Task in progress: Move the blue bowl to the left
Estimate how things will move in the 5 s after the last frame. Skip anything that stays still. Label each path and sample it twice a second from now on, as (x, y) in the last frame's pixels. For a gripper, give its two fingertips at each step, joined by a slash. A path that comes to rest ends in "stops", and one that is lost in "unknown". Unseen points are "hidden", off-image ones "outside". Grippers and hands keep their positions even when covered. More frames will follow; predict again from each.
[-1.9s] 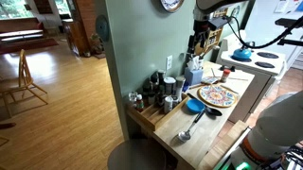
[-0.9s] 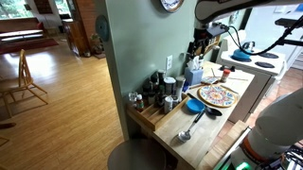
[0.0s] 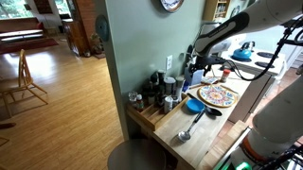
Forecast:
dark blue bowl: (183, 86) (183, 86) (183, 86) (183, 86) (183, 86) (183, 86) (183, 86) (183, 86) (188, 82) (193, 81) (196, 85)
gripper: (203, 76)/(192, 77) (201, 83)/(189, 82) (200, 83)/(188, 82) (196, 85)/(185, 83) (195, 88)/(185, 84) (193, 87)/(186, 85) (190, 87)/(188, 86) (189, 86)/(189, 86) (193, 80)/(192, 80) (200, 82)/(199, 82) (205, 85)/(205, 85)

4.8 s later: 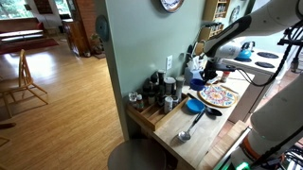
dark blue bowl: (197, 85) (194, 87) (191, 89) (191, 92) (192, 100) (191, 102) (188, 107) (185, 111) (185, 112) stops
gripper: (204, 84)/(204, 84) (204, 87)/(204, 87) (196, 86)/(195, 86) (195, 89)/(195, 89) (193, 95)/(193, 96) (192, 96)/(192, 96) (186, 100)/(186, 101) (181, 104)/(182, 105) (182, 106)/(182, 106) (182, 106)/(183, 107) (180, 105)/(183, 109)

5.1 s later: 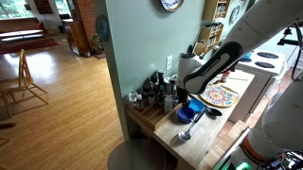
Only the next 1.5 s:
gripper: (180, 103)/(183, 109) (182, 97)/(187, 106) (195, 88)/(197, 96) (209, 84)/(206, 90)

